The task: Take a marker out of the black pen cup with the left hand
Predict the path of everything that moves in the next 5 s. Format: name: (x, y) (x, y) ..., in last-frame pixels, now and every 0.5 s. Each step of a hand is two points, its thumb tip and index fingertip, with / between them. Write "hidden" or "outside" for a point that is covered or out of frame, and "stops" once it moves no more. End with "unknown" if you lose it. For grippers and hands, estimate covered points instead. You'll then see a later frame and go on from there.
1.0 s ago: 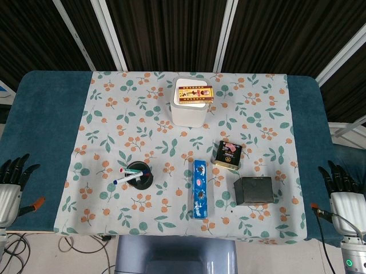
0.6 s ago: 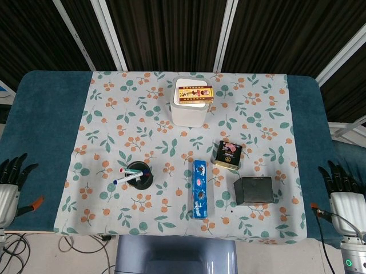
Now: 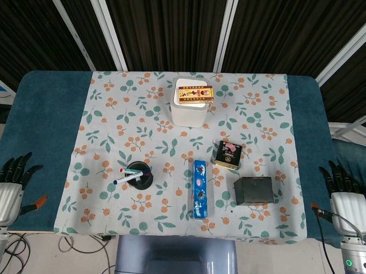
white marker with blue cap: (132, 176) (132, 176) (132, 176) (132, 176) (131, 176) (130, 174) (118, 164) (89, 146) (106, 150) (126, 156) (133, 160)
left robot hand: (46, 196)/(43, 166) (74, 195)/(77, 172) (109, 186)/(115, 170) (117, 185)/(121, 176) (118, 184)/(121, 177) (117, 182)/(119, 176) (104, 176)/(105, 170) (77, 157)/(76, 151) (96, 157)/(96, 152) (114, 163)/(115, 156) (122, 169)/(125, 160)

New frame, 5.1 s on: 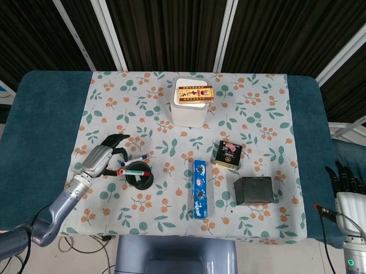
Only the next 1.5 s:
white marker with blue cap: (134, 160) (128, 161) (125, 160) (125, 160)
left robot hand: (124, 170)/(126, 160) (109, 166)/(112, 152) (81, 157)/(82, 130) (47, 181)/(40, 151)

